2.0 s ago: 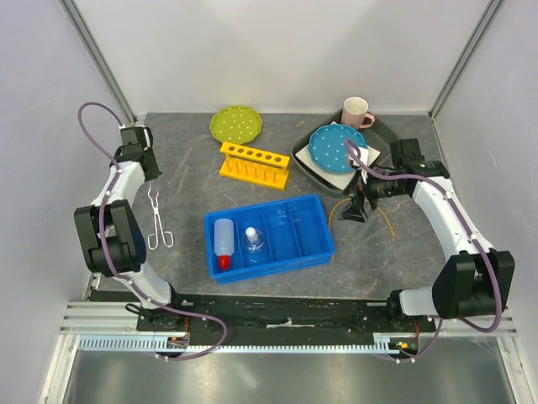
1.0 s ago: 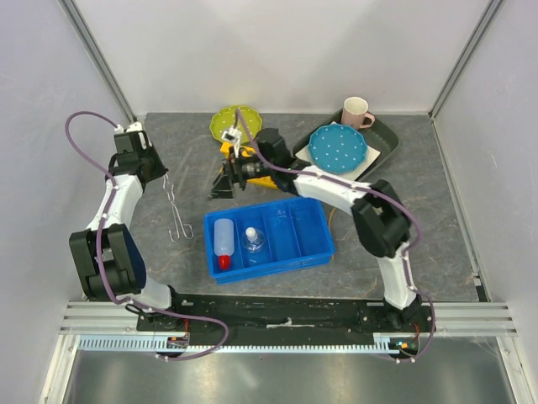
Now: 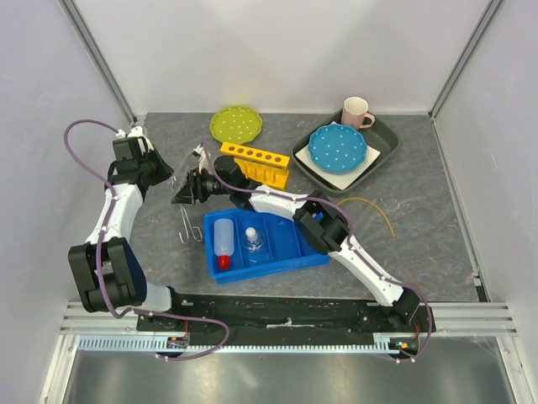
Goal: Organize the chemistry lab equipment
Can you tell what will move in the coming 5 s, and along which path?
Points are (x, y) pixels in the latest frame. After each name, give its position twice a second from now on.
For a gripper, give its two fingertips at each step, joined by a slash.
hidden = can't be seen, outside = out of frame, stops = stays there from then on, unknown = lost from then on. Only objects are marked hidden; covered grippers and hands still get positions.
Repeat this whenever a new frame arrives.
metal crucible tongs: (186, 214) (185, 204) (211, 174) (252, 172) (269, 190) (270, 207) (272, 237) (277, 243) (281, 244) (287, 245) (294, 243)
robot's left gripper: (171, 170)/(171, 170) (160, 166)/(176, 158) (162, 143)/(183, 142) (252, 181)/(262, 189) (288, 193)/(288, 193) (280, 211)/(280, 211) (280, 245)/(280, 245) (286, 255)/(286, 255) (291, 251)/(291, 251) (289, 253)/(292, 252) (285, 249)/(295, 245)
robot's right gripper: (173, 202)/(179, 198) (174, 190)/(174, 190) (188, 151)/(188, 151) (246, 149)/(246, 149) (264, 169)/(264, 169) (290, 175)/(295, 161) (333, 198)/(345, 182) (351, 194)/(364, 179) (355, 193)/(368, 177) stops

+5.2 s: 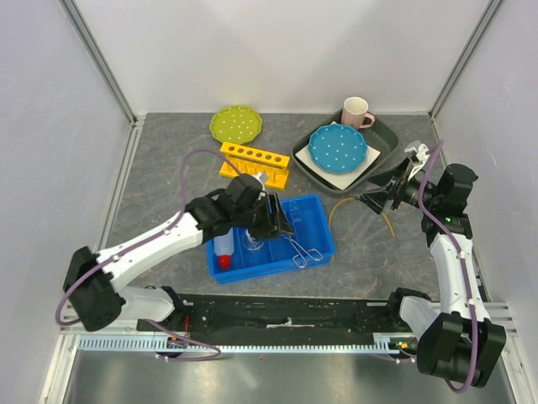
robot's left gripper: (279, 235)/(293, 231) (204, 192)/(231, 189) (188, 194)/(216, 196) (186, 190)/(210, 186) (187, 175)/(203, 172) (194, 168)/(208, 166) (198, 172)/(211, 171) (188, 173)/(206, 171) (178, 194)/(201, 190) (177, 201)/(200, 198) (180, 202)/(202, 198)
robot's right gripper: (355, 195)/(368, 179) (362, 201)/(377, 186) (369, 213)/(388, 203) (373, 211)/(394, 204) (368, 205)/(388, 197) (364, 204)/(381, 196) (362, 206)/(378, 198) (365, 209)/(383, 199) (373, 216)/(392, 206) (368, 226)/(384, 212) (361, 221)/(377, 207)

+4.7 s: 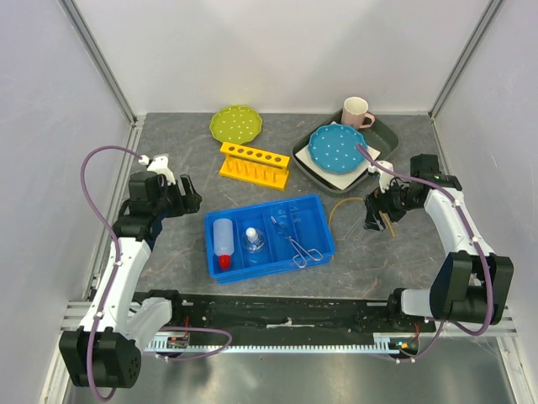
robot's left gripper: (177, 201)/(200, 198) (185, 190)/(203, 187) (194, 181)/(207, 178) (196, 173)/(208, 171) (202, 182)/(213, 180) (200, 195)/(212, 193) (198, 204)/(211, 204) stops
robot's right gripper: (364, 226)/(380, 211) (358, 219)/(374, 204) (354, 222)/(369, 208) (354, 221)/(369, 207) (354, 221)/(369, 207) (362, 214)/(379, 200) (377, 204)/(396, 193) (381, 212)/(390, 209) (383, 214)/(388, 213) stops

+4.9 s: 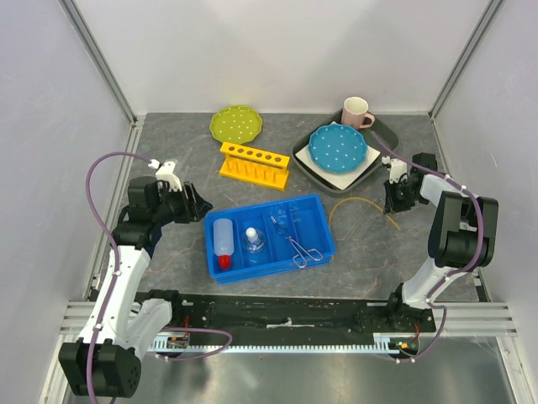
tan rubber tubing: (356, 210) (355, 210) (363, 204) (364, 202) (368, 199) (373, 195) (378, 191) (374, 182) (362, 167) (353, 187) (347, 186)
robot's left gripper: (198, 205)/(211, 205) (198, 206)/(211, 206) (198, 206)/(211, 206) (198, 206)/(211, 206) (198, 206)/(211, 206) (198, 206)/(211, 206) (202, 205)/(217, 207) (231, 197)/(243, 211) (300, 175)/(308, 197) (339, 176)/(344, 189) (332, 177)/(332, 177)
robot's right gripper: (385, 211)/(385, 211) (385, 204)/(385, 204) (388, 182)/(388, 182) (394, 179)/(394, 179) (399, 182)/(399, 182) (409, 180)/(409, 180) (407, 176)/(407, 176) (398, 160)/(398, 160) (385, 155)/(385, 155) (380, 160)/(380, 160) (372, 182)/(372, 182)

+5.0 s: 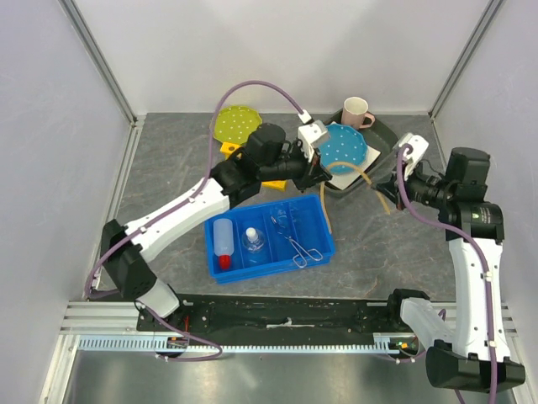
tan rubber tubing: (346, 186) (336, 191) (324, 200) (329, 200) (325, 207) (319, 208) (316, 205) (314, 200) (314, 196) (315, 204) (315, 223)
robot's left gripper: (332, 177)/(332, 177) (319, 195)/(319, 195) (319, 194)/(319, 194) (325, 193)/(325, 193) (328, 194)/(328, 194) (322, 185)/(322, 185) (318, 183)/(318, 183) (308, 174)/(308, 174) (285, 174)/(295, 171) (211, 179)/(234, 185) (188, 205)/(214, 211)
robot's right gripper: (372, 183)/(372, 183) (352, 209)/(354, 202) (339, 202)/(347, 171) (325, 198)/(328, 163) (306, 209)/(306, 175) (310, 217)/(312, 184) (303, 214)/(305, 193) (300, 205)/(301, 199) (300, 201)/(300, 201) (310, 212)/(310, 212) (310, 229)/(310, 229)

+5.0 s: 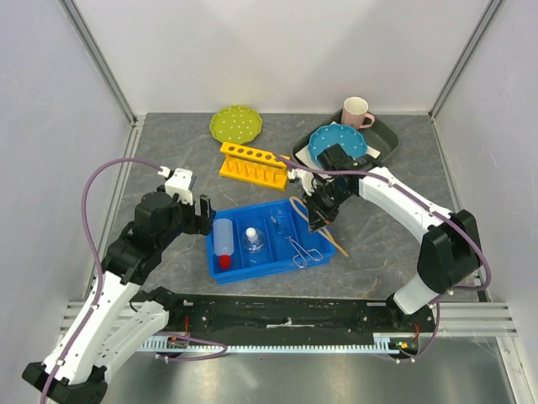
robot's left gripper: (189, 205)/(214, 211) (181, 208)/(208, 213) (180, 208)/(207, 213) (180, 208)/(207, 213) (186, 204)/(214, 206) (190, 191)/(212, 185) (195, 174)/(211, 171) (202, 177)/(212, 175) (206, 181)/(212, 181) (206, 185)/(209, 185) (202, 176)/(205, 176)
robot's right gripper: (310, 230)/(310, 230) (311, 236)/(311, 236) (310, 235)/(313, 233) (304, 222)/(315, 214) (317, 194)/(329, 179) (331, 213)/(339, 195) (337, 213)/(345, 196) (337, 214)/(344, 198) (339, 215)/(346, 199) (342, 214)/(349, 198) (344, 213)/(351, 195)

